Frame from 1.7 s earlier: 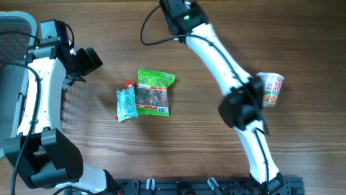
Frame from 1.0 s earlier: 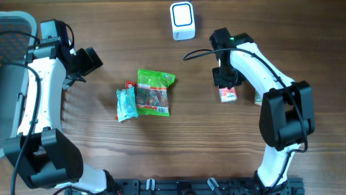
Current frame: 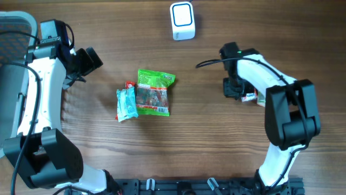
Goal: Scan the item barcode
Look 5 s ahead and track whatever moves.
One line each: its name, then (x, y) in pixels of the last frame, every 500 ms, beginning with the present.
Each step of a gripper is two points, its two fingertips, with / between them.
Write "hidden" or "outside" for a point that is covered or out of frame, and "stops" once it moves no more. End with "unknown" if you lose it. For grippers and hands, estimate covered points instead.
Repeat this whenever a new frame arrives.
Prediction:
green snack bag: (154, 93) (154, 93) (154, 93) (162, 94) (175, 98) (181, 100) (189, 100) (188, 101) (193, 101) (193, 93) (199, 85)
light blue packet: (126, 104) (126, 104) (126, 104) (129, 105) (134, 106) stops
robot's right gripper: (240, 96)/(240, 96) (195, 80)/(208, 80) (147, 86)/(157, 71) (149, 91)/(156, 73) (179, 99)/(192, 88) (181, 100)/(193, 85) (202, 87)/(214, 82) (190, 98)/(206, 85) (193, 104)/(195, 102) (197, 91)/(197, 91) (213, 75)/(213, 75)

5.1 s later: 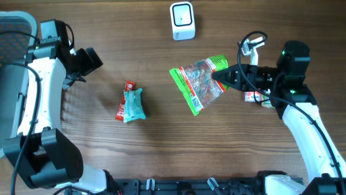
small pink and white pack: (253, 92) (253, 92) (253, 92) (253, 92) (253, 92) hidden (253, 92) hidden hidden (272, 99) (272, 99)
green snack bag: (201, 83) (200, 85) (222, 55) (202, 23) (194, 3) (208, 39) (221, 96) (231, 100) (247, 106) stops
light blue packet: (134, 106) (134, 106) (134, 106) (134, 106) (134, 106) (134, 106) (134, 106) (134, 106) (134, 106) (148, 106) (183, 107)
instant noodle cup: (274, 90) (274, 90) (274, 90) (274, 90) (274, 90) (274, 90) (274, 90) (279, 90) (287, 89) stops
robot's right gripper: (213, 76)/(213, 76) (211, 77)/(211, 77) (224, 53)/(225, 52) outside (187, 2)/(187, 1) (214, 29)/(215, 28) (217, 76)/(234, 73) (206, 90)/(211, 90) (166, 83)/(175, 81) (128, 111)/(141, 103) (174, 105)/(175, 104)

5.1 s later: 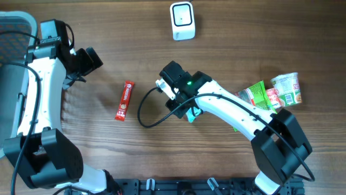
robot's left gripper: (75, 79)/(99, 64) (75, 79)/(99, 64) (75, 79)/(99, 64) (75, 79)/(99, 64) (75, 79)/(99, 64) (76, 72)/(99, 57) (159, 76)/(170, 76) (160, 103)/(171, 102) (169, 104)/(177, 104) (167, 100)/(169, 100) (168, 101)/(168, 101)
robot's right gripper: (173, 110)/(181, 101) (186, 102)/(186, 101) (173, 95)/(180, 90) (178, 103)/(182, 100) (169, 105)/(176, 99) (198, 98)/(211, 97) (192, 112)/(200, 114) (190, 109)/(199, 110) (190, 108)/(198, 110) (197, 106)/(198, 106) (189, 94)/(196, 94)

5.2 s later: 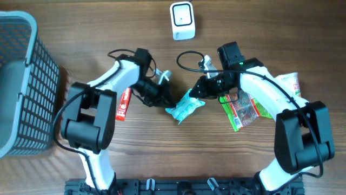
light blue packet: (185, 107) (185, 107) (185, 107) (184, 107) (182, 107) (183, 103) (189, 88) (196, 58) (203, 0) (198, 3) (194, 5)
robot's left gripper: (175, 106)/(175, 106) (175, 104)/(175, 104) (159, 93)/(161, 93) (143, 76)/(160, 71) (113, 62)/(138, 56) (113, 62)/(138, 56) (113, 62)/(138, 56) (79, 57)/(104, 46) stops
robot's right gripper: (190, 95)/(193, 95) (184, 118)/(184, 119) (178, 112)/(181, 112) (194, 100)/(209, 98) (186, 107)/(198, 100) (190, 109)/(190, 109) (197, 88)/(198, 87) (205, 67)/(207, 66) outside (196, 1)/(197, 0) (198, 5)/(199, 4)

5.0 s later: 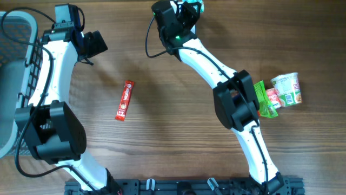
light blue packet: (194, 5) (232, 55) (256, 89) (258, 95) stops
red stick sachet: (125, 101) (125, 101) (125, 101) (125, 101) (125, 101) (131, 100) (149, 98) (160, 97) (160, 97) (163, 107) (167, 110)
robot's right gripper: (198, 5)/(199, 4) (260, 47)/(262, 46) (255, 96)/(274, 97) (210, 57)/(231, 61) (115, 107)/(129, 101) (112, 105)/(121, 100) (157, 105)/(166, 101) (172, 98)/(173, 98) (149, 78)/(151, 78) (148, 111)/(150, 110) (166, 104)/(172, 101)

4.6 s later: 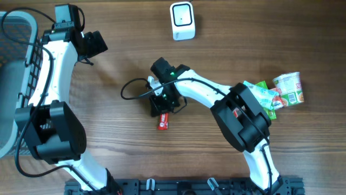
red stick sachet: (164, 110) (168, 110) (173, 111) (175, 111) (175, 111) (175, 103) (175, 96) (176, 89) (189, 77) (202, 65) (202, 30)
robot's right gripper: (153, 115)/(156, 115) (171, 105)/(177, 103) (177, 119)/(182, 115) (179, 117)/(184, 114) (180, 117)/(184, 114) (178, 118)/(179, 118) (165, 109)/(165, 109) (180, 102)/(180, 102) (213, 107)/(213, 107) (208, 91)/(208, 91) (212, 52)/(212, 52)

